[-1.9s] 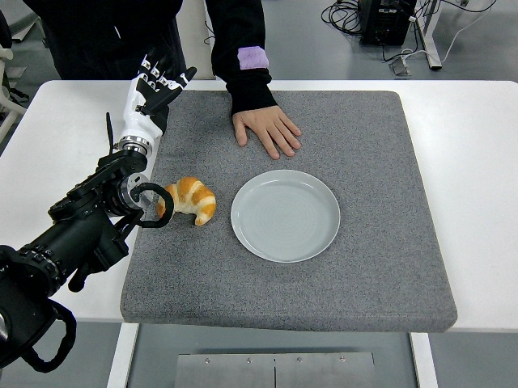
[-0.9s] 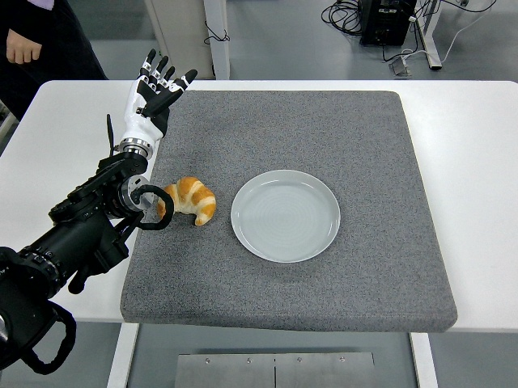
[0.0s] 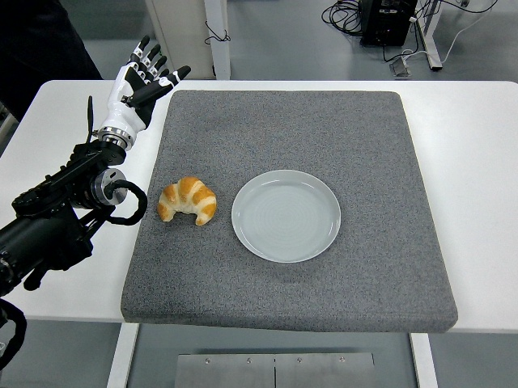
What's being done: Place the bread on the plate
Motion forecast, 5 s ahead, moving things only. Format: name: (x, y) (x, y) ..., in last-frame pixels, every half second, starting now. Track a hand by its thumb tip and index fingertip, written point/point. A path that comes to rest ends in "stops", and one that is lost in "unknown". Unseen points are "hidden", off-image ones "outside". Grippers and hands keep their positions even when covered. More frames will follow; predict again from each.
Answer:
croissant: (187, 200) (187, 200) (187, 200) (187, 200) (187, 200) (187, 200) (187, 200) (189, 198) (192, 190) (191, 158) (194, 105)
left white and black robot hand: (189, 68)/(159, 46) (194, 106)/(163, 44) (185, 143)/(179, 65) (188, 197)/(214, 121) (181, 213)/(214, 142) (187, 217)/(217, 150) (196, 218)/(220, 153) (196, 217)/(221, 166) (199, 207)/(222, 174) (199, 174)/(220, 148) (203, 123)/(226, 95)

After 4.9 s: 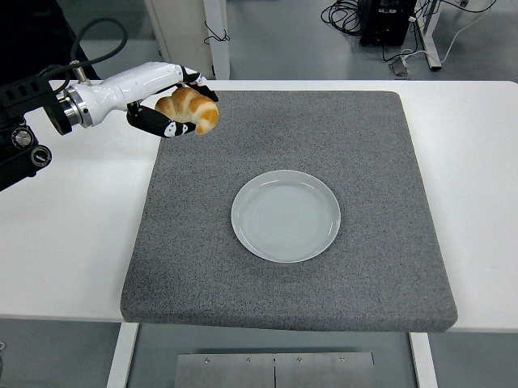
croissant: (187, 110) (222, 89) (292, 110) (308, 139) (298, 162) (293, 185) (288, 199) (284, 212) stops
left white and black robot hand: (195, 127)/(218, 99) (231, 107)/(256, 79) (297, 129)/(327, 103) (313, 156)/(344, 134) (304, 177)/(333, 157) (299, 199)/(327, 180) (293, 211)/(319, 192) (289, 224)/(315, 206) (290, 227)/(314, 207) (291, 230)/(327, 194) (287, 240)/(332, 185)

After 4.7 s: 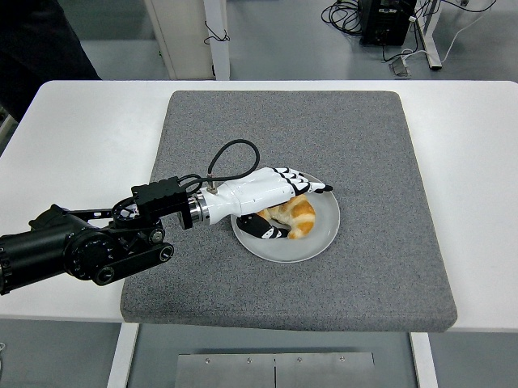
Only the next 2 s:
left white and black robot hand: (289, 234)/(333, 188) (286, 244)/(331, 182) (290, 192)/(306, 117) (279, 131)/(262, 58) (260, 104)/(223, 50)

